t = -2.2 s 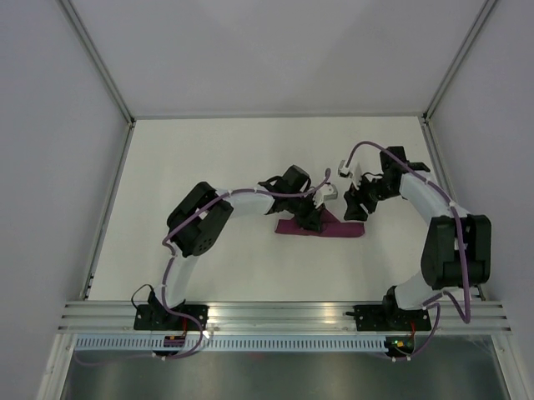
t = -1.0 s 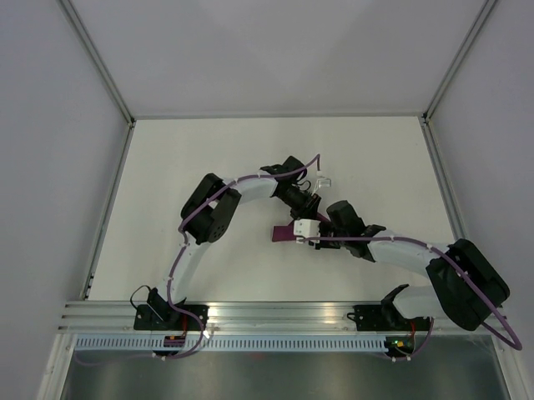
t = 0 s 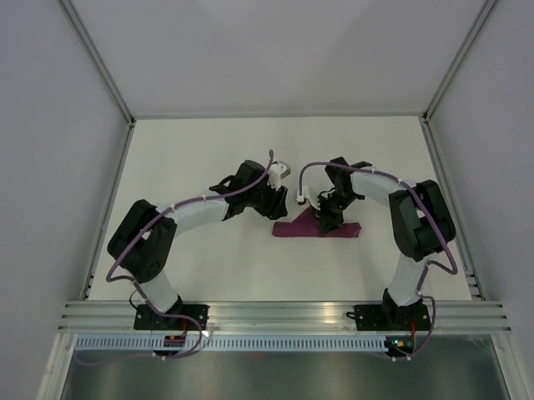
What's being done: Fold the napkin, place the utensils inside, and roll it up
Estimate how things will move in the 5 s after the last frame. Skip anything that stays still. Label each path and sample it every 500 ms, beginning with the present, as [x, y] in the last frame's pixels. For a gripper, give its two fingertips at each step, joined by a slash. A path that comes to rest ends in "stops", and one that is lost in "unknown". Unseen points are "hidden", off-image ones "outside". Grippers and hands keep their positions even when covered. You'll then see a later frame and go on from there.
robot's left gripper: [279, 207]/[287, 213] [300, 223]/[307, 236] [311, 225]/[315, 239] [320, 231]/[320, 234] [323, 232]/[324, 235] [325, 230]/[325, 232] [321, 230]/[322, 231] [319, 235]/[320, 236] [317, 237]/[318, 238] [303, 202]/[310, 207] [275, 182]/[284, 185]
robot's right gripper: [321, 234]/[321, 231] [321, 233]/[320, 231] [320, 234]/[320, 233] [322, 233]/[322, 232] [325, 229]/[326, 221] [343, 190]/[350, 180] [342, 226]/[349, 209] [325, 241]/[328, 220] [323, 238]/[323, 231] [320, 238]/[321, 231] [317, 233]/[317, 228]

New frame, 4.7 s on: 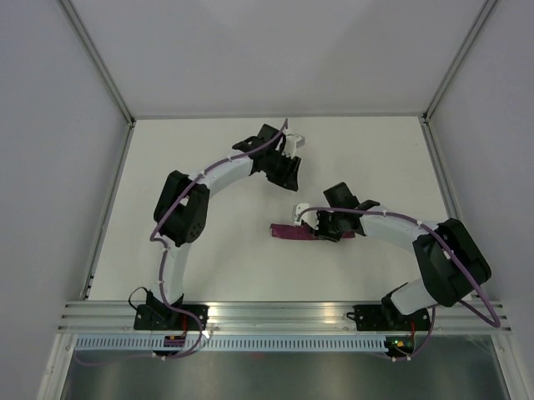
maroon napkin: [312, 232] [310, 225] [311, 230] [313, 234] [314, 233] [315, 232] [316, 219] [317, 211] [320, 210] stops
robot's left gripper: [289, 186]/[297, 190] [269, 191]/[278, 195] [295, 215]/[304, 227] [310, 231]/[314, 246] [314, 234]/[315, 239] [316, 232]/[317, 235] [316, 218]/[317, 220] [319, 210]/[321, 211] [323, 210]/[325, 211] stops
robot's right gripper: [320, 238]/[320, 231] [316, 232]/[317, 227] [317, 234]/[317, 231] [319, 240]/[319, 238] [319, 240]/[320, 238] [320, 231]/[323, 225] [339, 181]/[348, 176] [343, 187]/[354, 185] [338, 195]/[349, 194] [328, 198]/[340, 199] [328, 196]/[335, 196]

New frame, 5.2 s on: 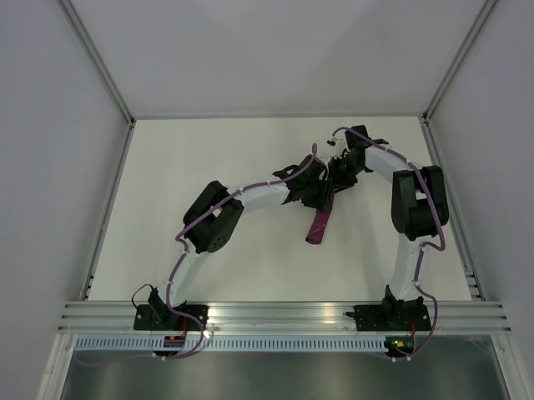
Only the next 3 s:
maroon napkin: [325, 207] [324, 196] [323, 185] stops
robot's left gripper: [324, 208]/[331, 209] [320, 200]/[329, 201] [312, 185]/[321, 186] [307, 185]/[316, 186] [307, 185]/[316, 185] [305, 185]/[314, 186] [275, 176]/[284, 177]
robot's right gripper: [328, 192]/[333, 191] [322, 180]/[328, 179] [317, 169]/[324, 167] [316, 168]/[325, 166] [314, 169]/[326, 165] [311, 161]/[326, 157] [368, 134]/[387, 132]

